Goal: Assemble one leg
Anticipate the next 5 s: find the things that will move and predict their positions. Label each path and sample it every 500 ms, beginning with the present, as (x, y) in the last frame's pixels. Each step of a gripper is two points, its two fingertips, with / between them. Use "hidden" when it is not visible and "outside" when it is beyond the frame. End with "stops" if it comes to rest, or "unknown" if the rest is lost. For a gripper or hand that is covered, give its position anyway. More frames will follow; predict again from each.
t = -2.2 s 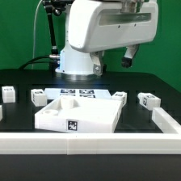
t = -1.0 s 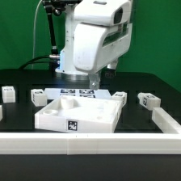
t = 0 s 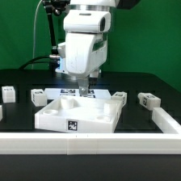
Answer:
white square tabletop: (81, 115) (81, 115) (81, 115) (81, 114) (81, 113) (81, 113) (84, 114) (92, 115) (96, 116) (111, 117) (119, 119)
gripper: (84, 94)/(91, 86) (84, 95)/(91, 87) (85, 98)/(91, 91) (85, 108)/(91, 102) (89, 108)/(93, 104) (91, 106)/(91, 106) (91, 106)/(91, 106) (95, 108)/(95, 107) (95, 108)/(96, 107) (107, 110)/(107, 109) (109, 110)/(109, 109)

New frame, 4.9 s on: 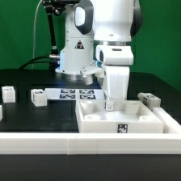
white square tabletop: (118, 118) (124, 121) (127, 122) (129, 124) (131, 125) stops
gripper: (107, 110)/(107, 109) (114, 112)/(114, 112) (116, 114)/(116, 114) (118, 116)/(118, 115) (120, 120)/(116, 111) (121, 120)/(116, 111) (133, 91)/(129, 85) (130, 90)/(133, 85) (129, 90)/(147, 87) (139, 94)/(163, 92) (140, 93)/(164, 91)

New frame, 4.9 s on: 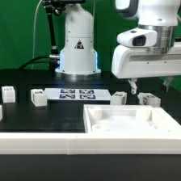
white table leg with tags: (150, 101) (150, 101) (150, 101) (150, 101) (150, 101) (150, 101) (148, 101) (141, 88) (145, 80) (148, 72) (152, 70)
gripper: (139, 95)/(162, 93) (140, 91)/(163, 90) (140, 92)/(163, 92) (143, 97)/(165, 96) (143, 102)/(164, 101) (145, 104)/(160, 104) (147, 104)/(157, 104) (142, 95)/(152, 94) (140, 77)/(151, 76) (145, 75)/(156, 74) (150, 66)/(161, 65)

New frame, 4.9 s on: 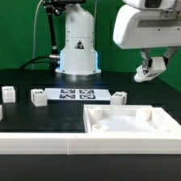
white table leg with tags: (151, 69) (157, 73) (160, 77) (162, 85) (163, 87) (166, 101) (166, 103) (166, 104) (167, 104) (166, 106) (165, 109)
gripper: (150, 66)/(161, 65) (152, 68)/(164, 67) (156, 66)/(169, 65) (157, 73)/(171, 72) (158, 74)/(173, 73) (162, 88)/(176, 87) (162, 93)/(176, 92) (160, 92)/(174, 91) (162, 90)/(176, 89) (161, 93)/(174, 92) (159, 98)/(172, 97)

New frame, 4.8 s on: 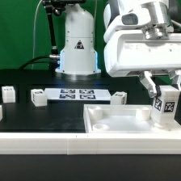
white table leg with tags: (165, 108) (164, 110) (163, 111) (163, 111) (163, 111) (163, 111) (163, 111) (163, 111) (163, 111) (163, 111) (162, 112)
gripper: (160, 96)/(173, 95) (160, 102)/(174, 101) (154, 104)/(179, 102) (151, 105)/outside (151, 94)/(179, 93) (155, 102)/outside (155, 102)/outside (151, 108)/outside (154, 108)/(174, 105) (157, 107)/(171, 105) (155, 107)/(171, 107)

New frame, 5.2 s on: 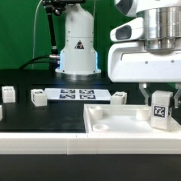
gripper: (155, 107)/(172, 108) (156, 106)/(169, 108) (148, 106)/(178, 109) (150, 105)/outside (151, 107)/outside (153, 107)/(176, 105) (157, 107)/(171, 106) (155, 107)/(171, 107) (155, 106)/(170, 108) (158, 106)/(169, 108) (153, 105)/(173, 110)

